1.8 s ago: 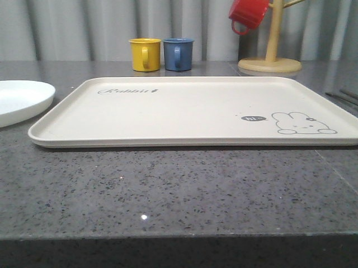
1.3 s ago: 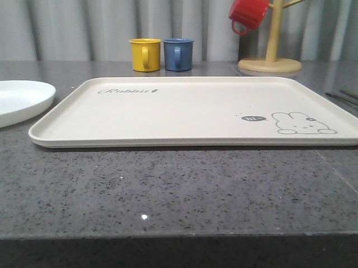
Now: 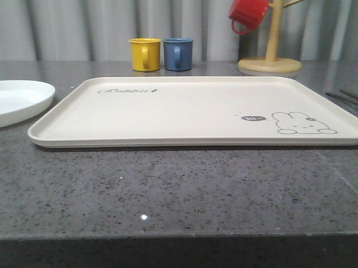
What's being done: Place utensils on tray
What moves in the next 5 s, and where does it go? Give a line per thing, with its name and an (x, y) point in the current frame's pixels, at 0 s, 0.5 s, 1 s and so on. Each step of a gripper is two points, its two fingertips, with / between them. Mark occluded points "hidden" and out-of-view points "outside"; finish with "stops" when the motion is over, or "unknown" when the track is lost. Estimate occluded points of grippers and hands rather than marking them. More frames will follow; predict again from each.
white plate: (21, 102) (21, 102) (21, 102) (21, 102) (23, 86) (37, 70) (91, 53) (132, 68) (140, 102) (142, 109) (142, 109)
left gripper: outside outside outside outside outside outside (38, 38)/(31, 43) (82, 52)/(73, 56) (95, 84)/(81, 89) (102, 85)/(79, 92) outside

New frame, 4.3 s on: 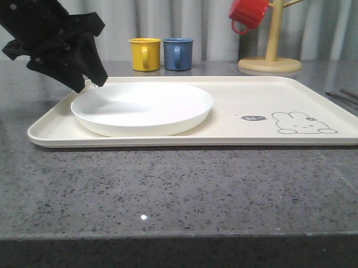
metal fork: (345, 99) (345, 99) (345, 99) (345, 99) (342, 96) (323, 78) (305, 60) (285, 60) (261, 94) (251, 109) (251, 109)
right gripper: outside outside outside outside outside outside outside (262, 53)/(273, 57) (242, 86)/(257, 90) outside outside

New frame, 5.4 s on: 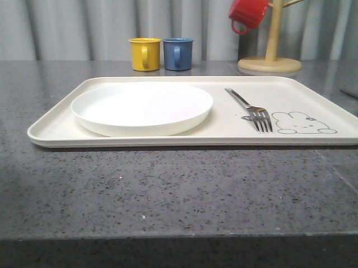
metal chopsticks: (350, 94) (350, 94) (346, 87) (342, 81) (320, 92) (299, 102) (282, 111) stops
metal spoon: hidden hidden hidden hidden hidden hidden hidden hidden hidden (341, 61) (329, 81)
right gripper: outside outside outside (357, 89)/(357, 92) outside outside outside outside outside (350, 56)/(353, 58) (336, 38)/(342, 39)

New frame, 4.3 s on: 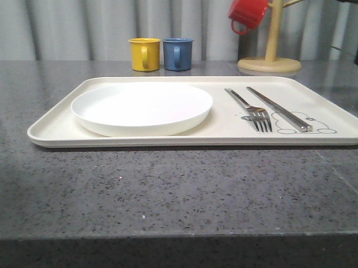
metal spoon: (346, 52) (334, 73) (322, 93) (312, 109) stops
right gripper: (356, 63)/(357, 65) (342, 45)/(347, 47) (327, 27)/(335, 28) (315, 13)/(326, 13) outside outside outside outside outside outside outside

